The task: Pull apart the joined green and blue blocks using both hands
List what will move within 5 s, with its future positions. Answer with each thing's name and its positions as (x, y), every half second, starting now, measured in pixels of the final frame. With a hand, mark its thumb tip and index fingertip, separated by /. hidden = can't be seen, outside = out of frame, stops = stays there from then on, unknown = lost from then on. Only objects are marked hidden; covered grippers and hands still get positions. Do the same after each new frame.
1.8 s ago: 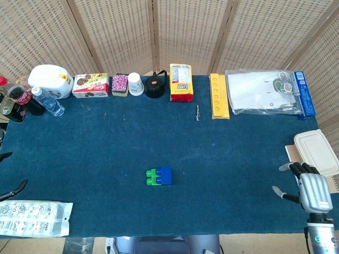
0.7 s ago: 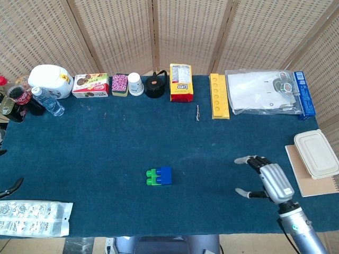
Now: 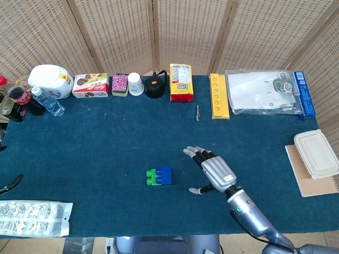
blue toy block: (164, 176) (164, 176) (164, 176) (164, 176) (164, 177) (166, 174) (169, 173) (171, 177) (171, 177) (172, 177) (174, 177)
left robot hand: (22, 175)/(7, 147) (19, 175)/(2, 147) (15, 177)/(0, 148) (14, 177)/(0, 148) (14, 176)/(0, 148) (31, 179)/(20, 151) (54, 183)/(48, 153) (97, 180)/(103, 157) (130, 182)/(137, 162) (145, 184)/(153, 165) (151, 183)/(156, 169)
right robot hand: (189, 189)/(183, 151) (169, 193)/(160, 156) (165, 190)/(157, 159) (164, 189)/(160, 164) (164, 188)/(163, 166) (165, 185)/(166, 163) (167, 183)/(170, 161) (169, 187)/(170, 164) (169, 186)/(170, 164) (171, 186)/(172, 163) (173, 185)/(174, 163)

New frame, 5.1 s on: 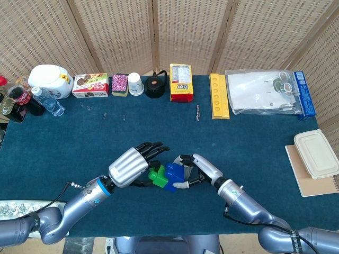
green toy block: (158, 176) (160, 176) (156, 172) (142, 167) (113, 164) (114, 166) (119, 165) (129, 165) (142, 166) (149, 170) (153, 173)
blue toy block: (174, 177) (177, 176) (177, 174) (181, 171) (185, 169) (190, 166) (193, 165) stops
left robot hand: (151, 183)/(157, 170) (154, 182)/(158, 170) (149, 178)/(153, 168) (135, 173)/(138, 163) (106, 171)/(109, 160) (108, 172)/(110, 162) (113, 171)/(115, 162) (122, 170)/(124, 162) (135, 169)/(139, 162) (136, 165)/(145, 149) (117, 160)/(128, 135)
right robot hand: (173, 185)/(174, 162) (175, 184)/(176, 161) (177, 182)/(179, 159) (181, 178)/(183, 157) (184, 179)/(186, 157) (189, 177)/(191, 156) (194, 177)/(191, 147) (202, 170)/(201, 137) (209, 166)/(209, 131) (216, 162)/(219, 127) (227, 159)/(232, 127)

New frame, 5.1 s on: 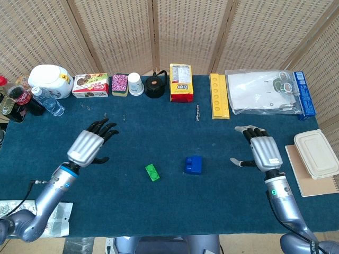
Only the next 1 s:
left robot hand: (109, 158)/(118, 132) (65, 173)/(67, 144) (40, 188)/(37, 160)
right robot hand: (230, 159)/(235, 128) (254, 166)/(263, 140) (278, 182)/(290, 159)

